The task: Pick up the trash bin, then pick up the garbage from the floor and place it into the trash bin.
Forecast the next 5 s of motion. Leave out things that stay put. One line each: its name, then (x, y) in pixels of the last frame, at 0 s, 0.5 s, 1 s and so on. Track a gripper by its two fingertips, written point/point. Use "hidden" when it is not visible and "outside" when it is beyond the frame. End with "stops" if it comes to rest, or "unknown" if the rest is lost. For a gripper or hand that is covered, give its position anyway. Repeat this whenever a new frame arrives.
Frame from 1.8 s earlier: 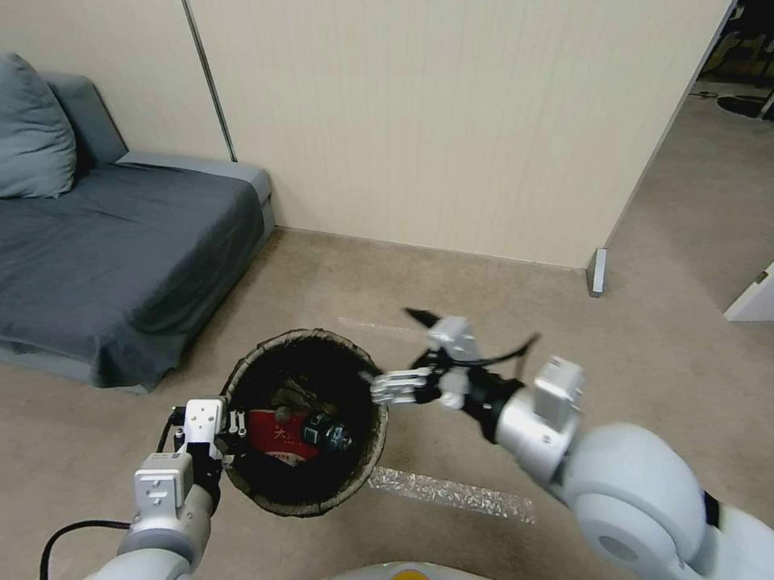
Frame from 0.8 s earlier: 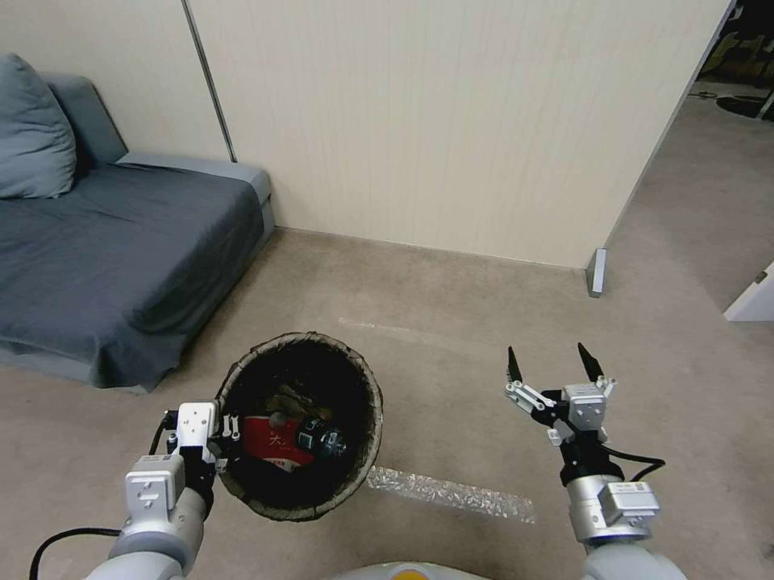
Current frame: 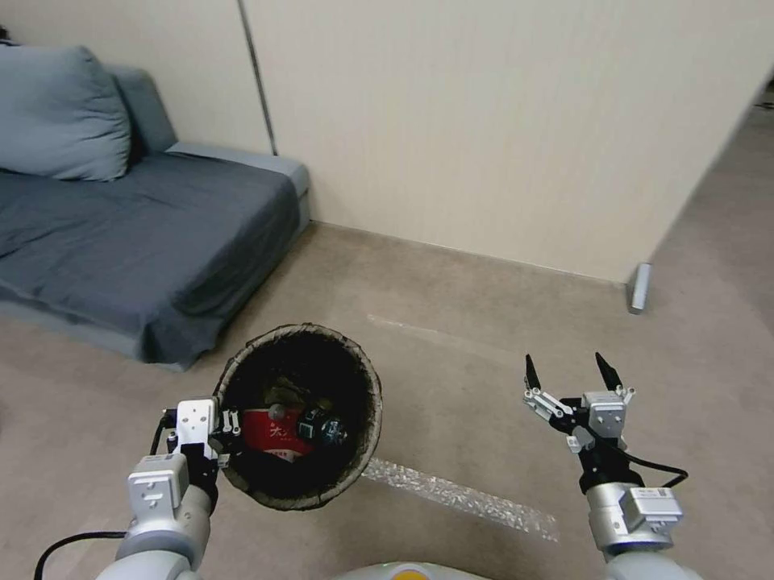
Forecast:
long gold and silver snack wrapper: hidden (54, 371) (126, 329) (197, 302) (262, 280) (327, 261) (390, 256) (430, 256) (432, 262) (434, 277) (437, 297)
small red candy wrapper: hidden hidden (28, 325) (114, 288) (192, 258) (268, 232) (337, 221) (380, 217) (383, 222) (381, 233) (381, 248)
robot's right gripper: (597, 356)/(529, 358) (592, 368)/(525, 369) (584, 376)/(518, 377) (583, 378)/(517, 379) (580, 381)/(515, 382) (579, 381)/(514, 382) (580, 381)/(515, 381) (581, 382)/(517, 382) (583, 384)/(519, 383) (578, 388)/(514, 387) (572, 394)/(509, 394)

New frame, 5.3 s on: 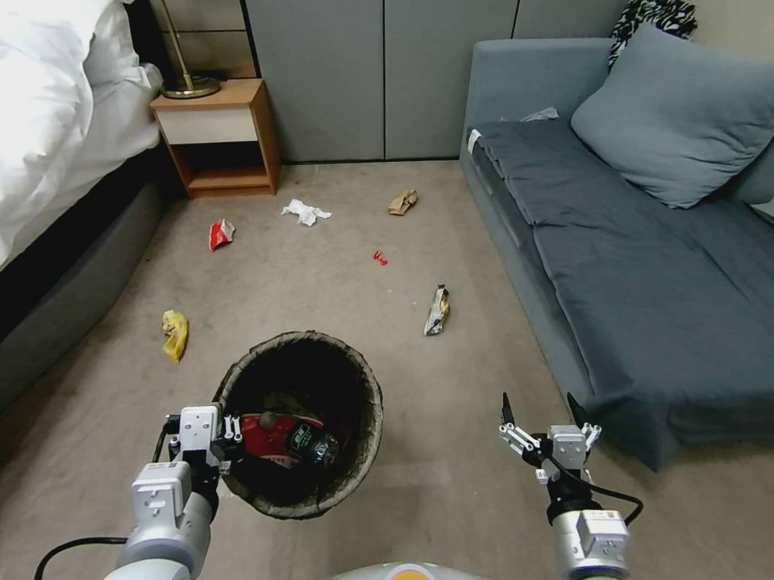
round trash bin with black liner: (299, 425) (299, 424) (296, 424) (296, 425) (295, 430) (293, 440) stops
long gold and silver snack wrapper: (438, 311) (439, 338) (444, 381) (449, 420) (452, 440) stops
small red candy wrapper: (380, 257) (377, 278) (376, 307) (375, 333) (375, 346) stops
robot's left gripper: (230, 395)/(231, 395) (229, 395)/(229, 395) (226, 395)/(226, 395) (225, 396)/(226, 396) (225, 402)/(226, 402) (223, 415)/(223, 415) (221, 414)/(222, 414) (224, 411)/(224, 411) stops
robot's right gripper: (568, 395)/(506, 395) (569, 397)/(507, 397) (568, 398)/(506, 397) (567, 399)/(506, 398) (556, 394)/(500, 394) (521, 407)/(475, 407) (497, 427)/(455, 426) (485, 436)/(444, 435) (479, 435)/(439, 435) (475, 434)/(438, 435) (460, 436)/(446, 436)

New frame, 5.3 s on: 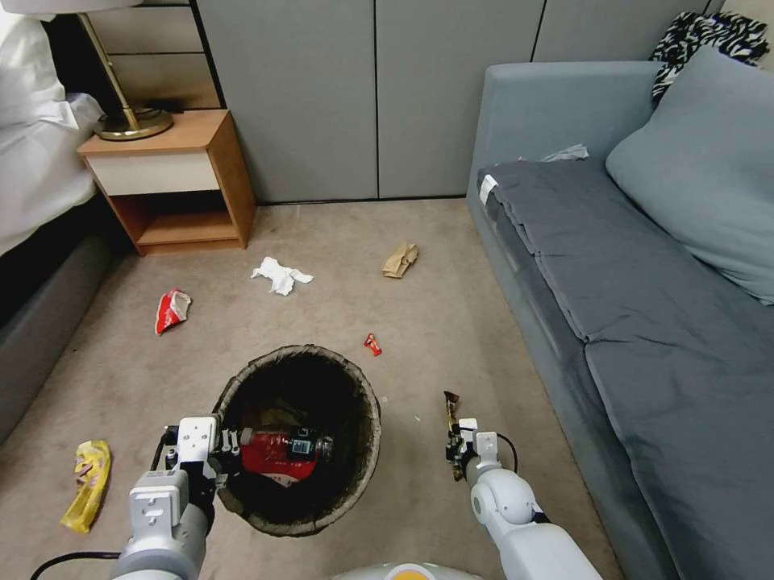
round trash bin with black liner: (298, 441) (298, 441) (299, 441) (300, 440) (303, 437) (304, 439) (304, 440) (303, 438) (293, 438) (282, 439) (279, 441)
long gold and silver snack wrapper: (453, 434) (445, 358) (414, 304) (313, 341) (291, 394) (284, 435) (280, 452) (281, 451) (272, 452) (262, 452) (259, 454)
robot's left gripper: (228, 409)/(228, 409) (228, 409)/(228, 409) (228, 408)/(229, 408) (232, 407)/(232, 407) (233, 405)/(234, 405) (234, 406)/(234, 406) (235, 407)/(235, 407) (235, 404)/(235, 404) (223, 404)/(223, 404) (208, 406)/(209, 406) (209, 408)/(210, 408)
robot's right gripper: (453, 436)/(451, 436) (468, 365)/(468, 365) (417, 307)/(417, 307) (302, 370)/(302, 370) (297, 403)/(291, 408) (321, 389)/(282, 417) (367, 341)/(307, 378) (467, 295)/(402, 310) (554, 325)/(490, 331) (583, 364)/(515, 369) (578, 374)/(511, 379)

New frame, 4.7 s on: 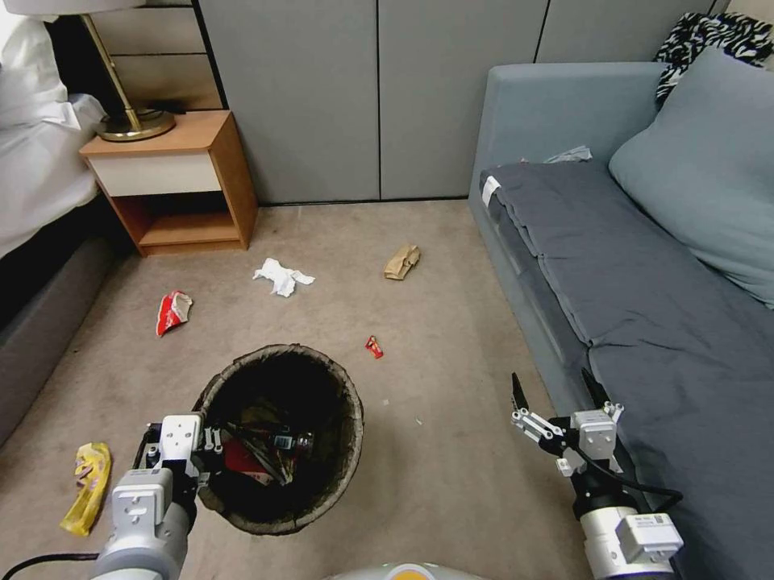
round trash bin with black liner: (279, 439) (279, 442) (279, 445) (277, 446) (275, 449) stops
long gold and silver snack wrapper: (259, 452) (259, 455) (258, 457) (257, 458) (254, 462) stops
small red candy wrapper: (375, 347) (376, 365) (376, 386) (375, 408) (375, 420) (375, 433) stops
robot's left gripper: (209, 407)/(210, 407) (210, 409)/(211, 409) (209, 411)/(209, 411) (207, 410)/(208, 410) (207, 410)/(208, 410) (204, 418)/(205, 418) (193, 418)/(194, 418) (198, 415)/(199, 415) stops
robot's right gripper: (582, 371)/(515, 376) (575, 377)/(508, 382) (571, 380)/(505, 386) (564, 382)/(498, 387) (561, 377)/(497, 382) (491, 374)/(440, 389) (436, 389)/(397, 413) (400, 409)/(368, 439) (390, 420)/(358, 449) (390, 420)/(358, 448) (393, 428)/(362, 456)

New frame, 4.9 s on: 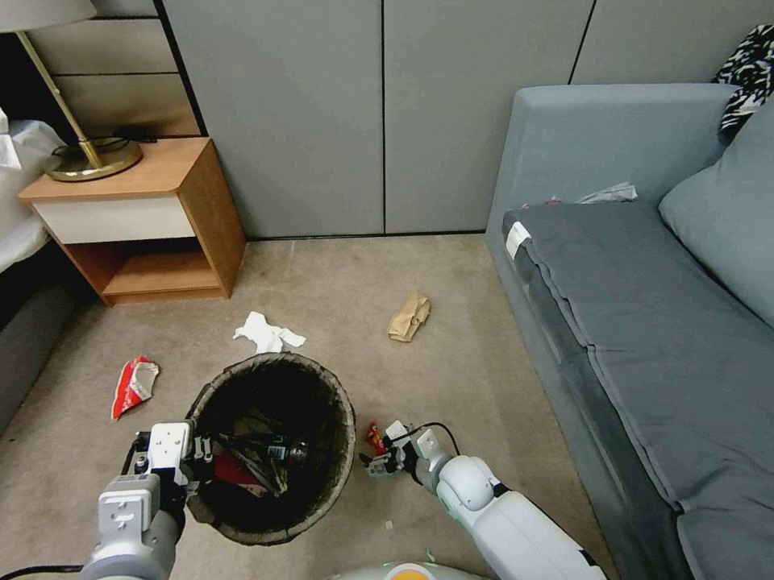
small red candy wrapper: (375, 439) (375, 439) (375, 439) (374, 439) (372, 439) (373, 436) (381, 426) (392, 362) (381, 308) (342, 324) (291, 378)
robot's right gripper: (392, 428)/(361, 456) (394, 428)/(363, 455) (391, 424)/(361, 451) (390, 424)/(360, 451) (384, 430)/(363, 448) (377, 437)/(368, 446) (376, 437)/(376, 437) (393, 357)/(393, 357) (384, 297)/(384, 298) (336, 315)/(336, 315) (275, 400)/(275, 400)

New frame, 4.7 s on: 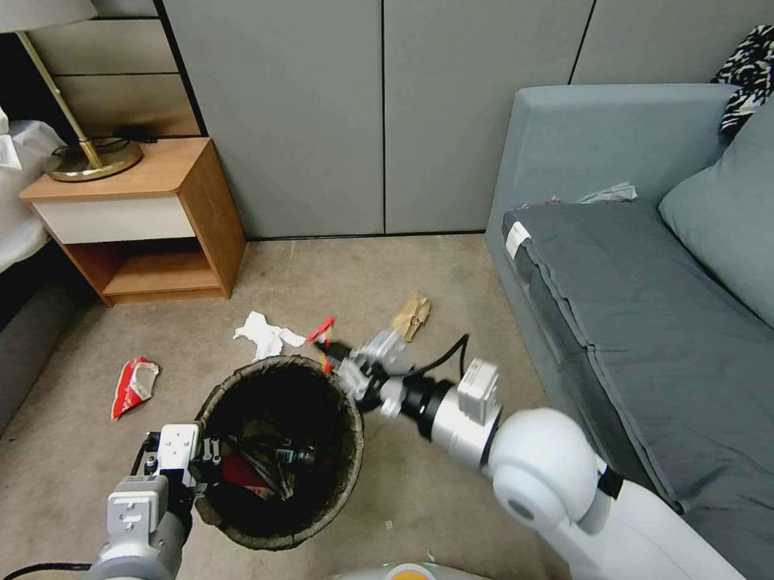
round trash bin with black liner: (279, 453) (278, 455) (277, 457) (277, 457) (277, 457) (278, 455) (280, 453) (282, 448) (281, 437) stops
long gold and silver snack wrapper: (260, 468) (259, 470) (258, 471) (258, 472) (259, 471) (261, 468) (263, 467) (266, 462) (267, 452) stops
small red candy wrapper: (323, 344) (270, 401) (253, 420) (248, 431) hidden (281, 494) (282, 493) (285, 488) (287, 477) stops
robot's left gripper: (210, 418)/(210, 418) (208, 420)/(209, 420) (208, 421)/(208, 421) (208, 423)/(208, 423) (207, 424)/(208, 424) (208, 421)/(209, 421) (209, 419)/(210, 419) (211, 416)/(212, 416) (210, 407)/(211, 407) stops
robot's right gripper: (313, 351)/(313, 351) (257, 413)/(256, 413) (252, 419)/(246, 425) (276, 408)/(238, 446) (300, 377)/(242, 432) (399, 324)/(343, 365) (472, 322)/(413, 346) (517, 350)/(456, 366) (527, 361)/(467, 374) (528, 368)/(468, 381) (525, 373)/(465, 386)

